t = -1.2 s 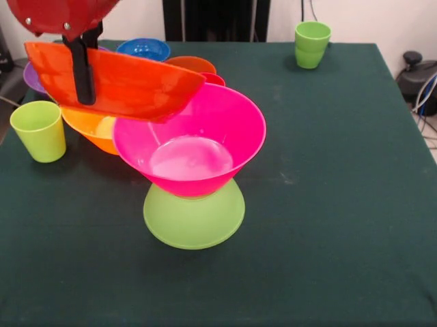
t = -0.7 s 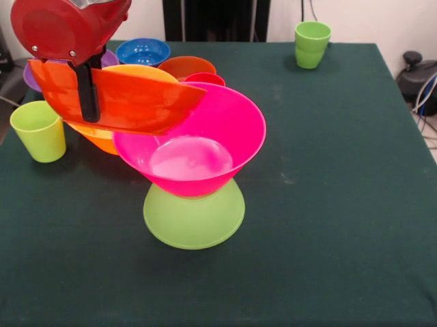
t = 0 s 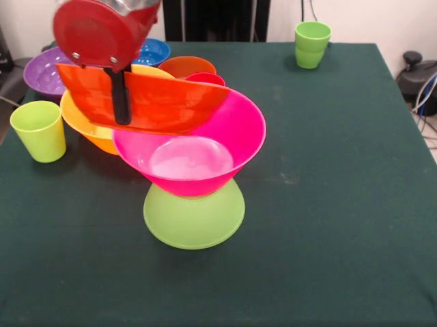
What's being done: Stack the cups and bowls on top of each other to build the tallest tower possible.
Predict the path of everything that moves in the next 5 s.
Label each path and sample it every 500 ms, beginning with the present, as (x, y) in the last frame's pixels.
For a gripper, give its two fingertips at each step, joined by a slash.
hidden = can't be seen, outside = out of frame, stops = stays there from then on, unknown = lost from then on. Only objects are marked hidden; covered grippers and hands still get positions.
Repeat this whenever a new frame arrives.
orange boat-shaped bowl: (142, 99) (172, 121) (183, 134) (185, 137) (189, 141) (191, 145) (189, 148) (193, 152) (201, 159) (216, 173) (231, 183)
large pink bowl: (189, 140) (189, 140) (189, 140) (189, 140) (189, 140) (189, 140) (189, 140) (190, 144) (192, 148) (198, 152) (203, 155)
gripper: (120, 114)/(120, 114) (159, 139)/(159, 139) (169, 155)/(169, 155) (172, 159)/(172, 159) (176, 163)/(176, 163) (182, 168)/(182, 168) (184, 173)/(184, 173) (190, 177)/(190, 177) (204, 188)/(204, 188) (219, 205)/(219, 205) (233, 224)/(233, 224)

